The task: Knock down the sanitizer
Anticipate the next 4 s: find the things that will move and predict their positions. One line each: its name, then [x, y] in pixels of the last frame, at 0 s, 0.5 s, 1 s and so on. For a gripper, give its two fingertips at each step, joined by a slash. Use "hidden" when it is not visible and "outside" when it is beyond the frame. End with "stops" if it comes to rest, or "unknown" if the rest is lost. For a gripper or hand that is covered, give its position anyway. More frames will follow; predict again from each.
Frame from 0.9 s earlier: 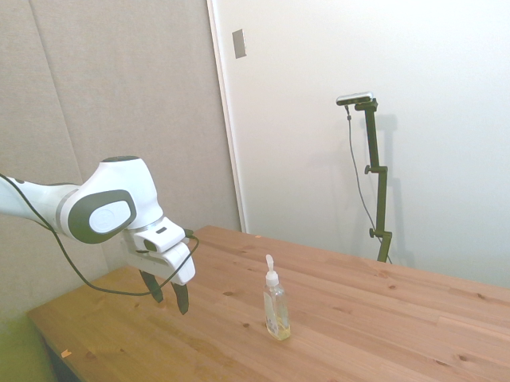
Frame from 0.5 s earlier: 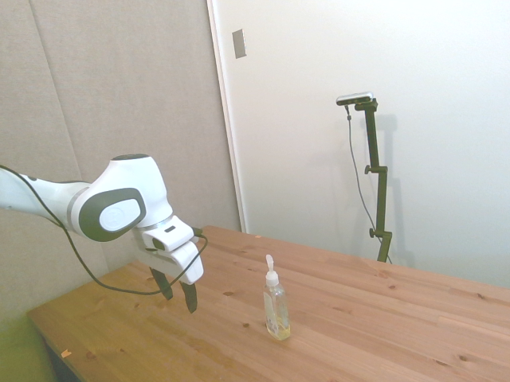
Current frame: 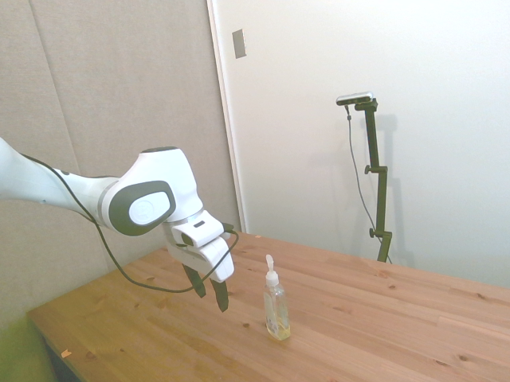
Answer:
clear sanitizer pump bottle: [276, 306] [276, 306] [276, 306] [283, 301] [301, 302] stops
robot gripper: [202, 297]/[223, 310] [226, 306]/[239, 316] [250, 314]/[254, 316] [275, 312]/[277, 313] [293, 295]/[296, 296] [302, 286]/[305, 287] [295, 286]/[299, 288] [268, 287]/[279, 297] [252, 288]/[268, 302]

